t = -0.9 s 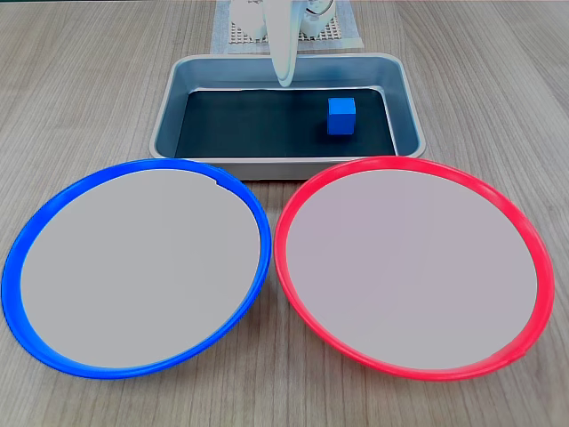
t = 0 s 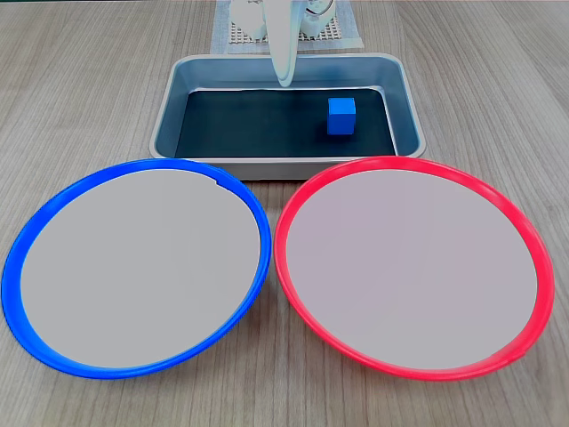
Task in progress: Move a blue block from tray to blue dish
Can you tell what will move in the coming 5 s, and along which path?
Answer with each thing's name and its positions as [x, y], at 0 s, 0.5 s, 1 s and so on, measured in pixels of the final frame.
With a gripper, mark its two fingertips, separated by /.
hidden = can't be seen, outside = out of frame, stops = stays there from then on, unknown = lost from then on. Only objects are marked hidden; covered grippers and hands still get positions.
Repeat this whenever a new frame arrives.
blue block: [341, 117] [341, 117] [341, 117] [341, 117] [341, 117] [331, 91] [287, 123] [222, 199] [157, 274] [131, 304] [131, 304]
white robot gripper: [285, 86]/[283, 79] [285, 86]/[283, 79] outside [302, 98]/[362, 94] [306, 115]/[359, 112] [307, 98]/[351, 96] [272, 90]/[302, 87] [213, 96]/[229, 89] [155, 102]/[155, 91] [162, 100]/[157, 89] [214, 94]/[210, 85]

